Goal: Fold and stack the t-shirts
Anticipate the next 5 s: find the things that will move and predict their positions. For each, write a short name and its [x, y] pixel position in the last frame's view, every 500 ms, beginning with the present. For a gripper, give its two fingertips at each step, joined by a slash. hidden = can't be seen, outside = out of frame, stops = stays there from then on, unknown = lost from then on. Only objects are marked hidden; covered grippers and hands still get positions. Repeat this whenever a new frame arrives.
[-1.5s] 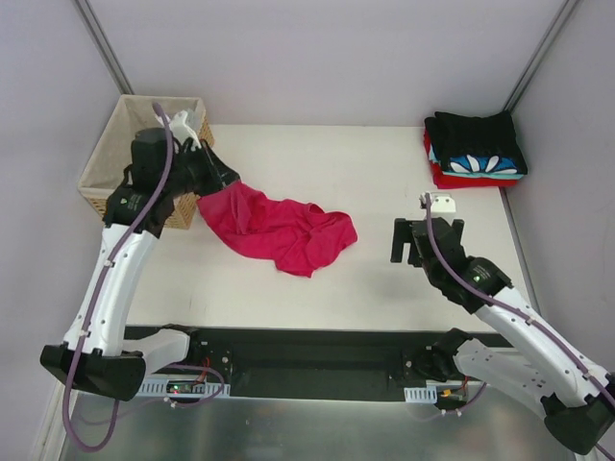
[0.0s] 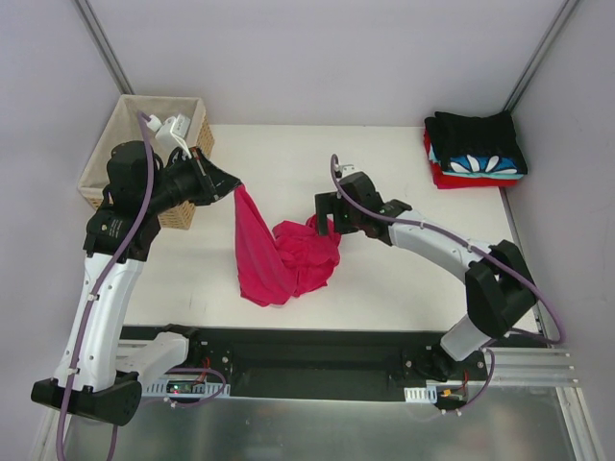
pink t-shirt: [283, 254] [285, 253] [286, 252] [295, 251] [347, 271] [377, 298] [318, 296] [320, 273] [321, 246] [319, 221] [319, 221]
robot's left gripper: [240, 179]/[241, 179] [238, 178]/[239, 178] [237, 180]/[237, 180] [233, 180]/[233, 180] [198, 195]/[198, 195] [131, 237]/[132, 238] [201, 180]/[202, 181] [231, 194]/[231, 194] [218, 140]/[219, 139] [210, 146]/[236, 132] [234, 206]/[259, 193]
robot's right gripper: [317, 227]/[346, 223] [307, 238]/[329, 233] [318, 236]/[318, 236] [350, 176]/[350, 176] [456, 180]/[456, 180] [605, 190]/[605, 190] [399, 165]/[399, 165] [390, 169]/[390, 169] [371, 119]/[371, 119] [359, 139]/[386, 142] [351, 204]/[382, 202]

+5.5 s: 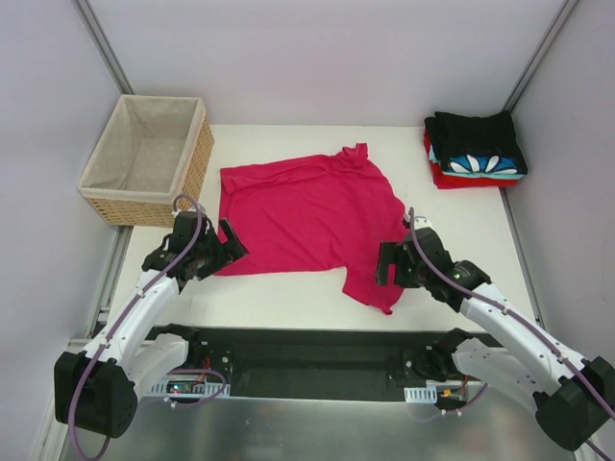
robot's left gripper: [221, 266]/[248, 251] [219, 278]/[245, 263] [217, 278]/[244, 262] [217, 277]/[243, 262] [217, 278]/[243, 262] [214, 278]/[240, 262] [220, 277]/[233, 270] [210, 282]/[231, 271] [208, 280]/[223, 271] [209, 270]/[219, 264] [216, 264]/[216, 264]
robot's right gripper: [376, 275]/[407, 275] [375, 304]/[400, 305] [376, 311]/[387, 311] [382, 312]/[394, 312] [385, 314]/[396, 314] [382, 312]/[389, 311] [381, 309]/[381, 309] stops

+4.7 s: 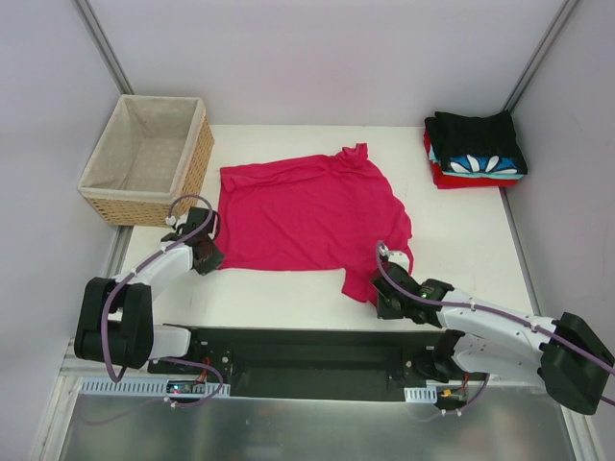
pink t-shirt: [319, 221] [320, 211] [321, 209] [327, 236] [332, 264] [333, 276] [323, 243] [316, 206] stops
robot's left gripper: [215, 266]/[215, 265] [218, 256]/[218, 256] [212, 171]/[212, 171] [134, 127]/[135, 127] [185, 147]/[185, 148] [224, 176]/[224, 176] [231, 159]/[231, 158] [225, 130]/[226, 130] [222, 144]/[243, 128] [257, 199]/[282, 185] [249, 229]/[276, 217]
robot's right gripper: [379, 310]/[379, 310] [385, 303]/[385, 303] [447, 200]/[447, 200] outside [536, 166]/[536, 166] [427, 146]/[427, 146] [403, 129]/[403, 129] [389, 114]/[389, 114] [370, 136]/[392, 144] [352, 207]/[380, 210] [364, 244]/[393, 248]

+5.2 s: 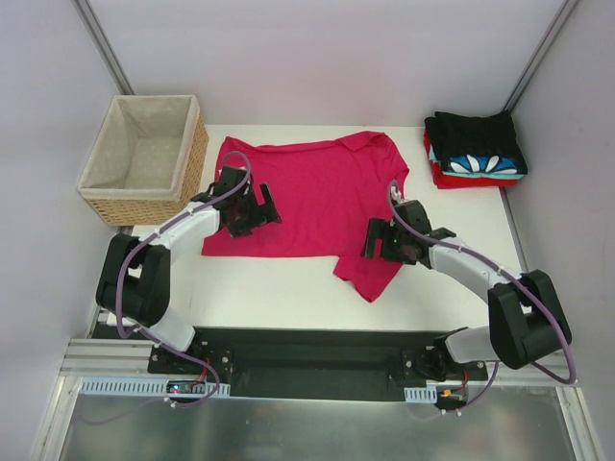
pink t-shirt: [315, 206] [320, 212] [322, 215] [322, 215] [322, 215] [322, 215] [328, 224] [332, 229] stops
robot's left gripper: [253, 231]/[281, 220] [253, 235]/[282, 225] [252, 235]/[280, 225] [248, 232]/[277, 222] [245, 234]/[275, 225] [243, 248]/[272, 239] [251, 256]/[281, 248] [276, 271]/[307, 267] [278, 218]/[312, 214] [261, 227]/[295, 223] [254, 226]/[288, 221]
robot's right gripper: [363, 254]/[391, 258] [365, 261]/[393, 268] [389, 285]/[419, 295] [386, 257]/[417, 266] [370, 248]/[399, 256] [375, 263]/[405, 271] [381, 272]/[410, 281] [391, 289]/[421, 299] [383, 205]/[414, 213] [371, 167]/[387, 171] [365, 164]/[381, 169]

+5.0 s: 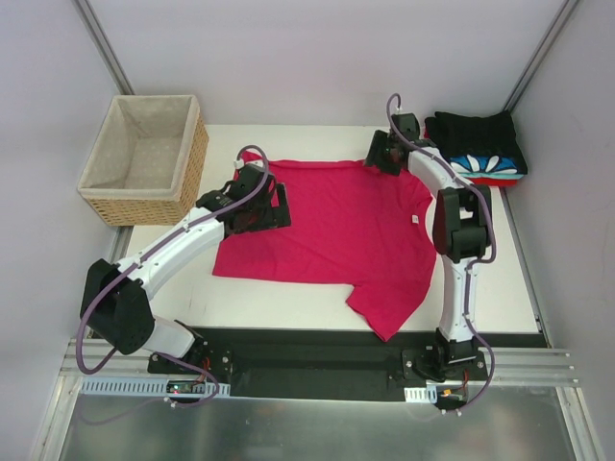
robot's right gripper: [366, 165]/[381, 170] [368, 172]/[382, 178] [370, 167]/[383, 174] [372, 163]/[379, 167] [374, 162]/[374, 162] [368, 145]/[368, 145] [355, 131]/[371, 144] [368, 125]/[388, 136] [397, 135]/[418, 148] [394, 134]/[409, 145] [396, 143]/[404, 150]

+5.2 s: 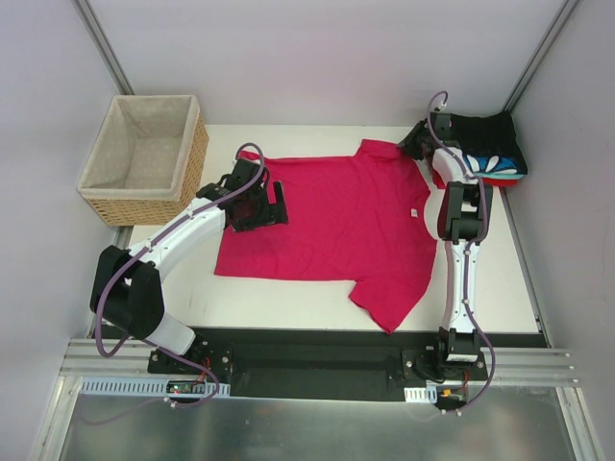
robot's right gripper: [400, 146]/[403, 149] [399, 142]/[403, 146] [385, 130]/[400, 141] [391, 139]/[392, 139] [387, 133]/[387, 134] [372, 126]/[386, 136] [346, 127]/[362, 136] [352, 137]/[367, 146] [353, 126]/[369, 135] [354, 130]/[369, 140] [355, 135]/[371, 146]

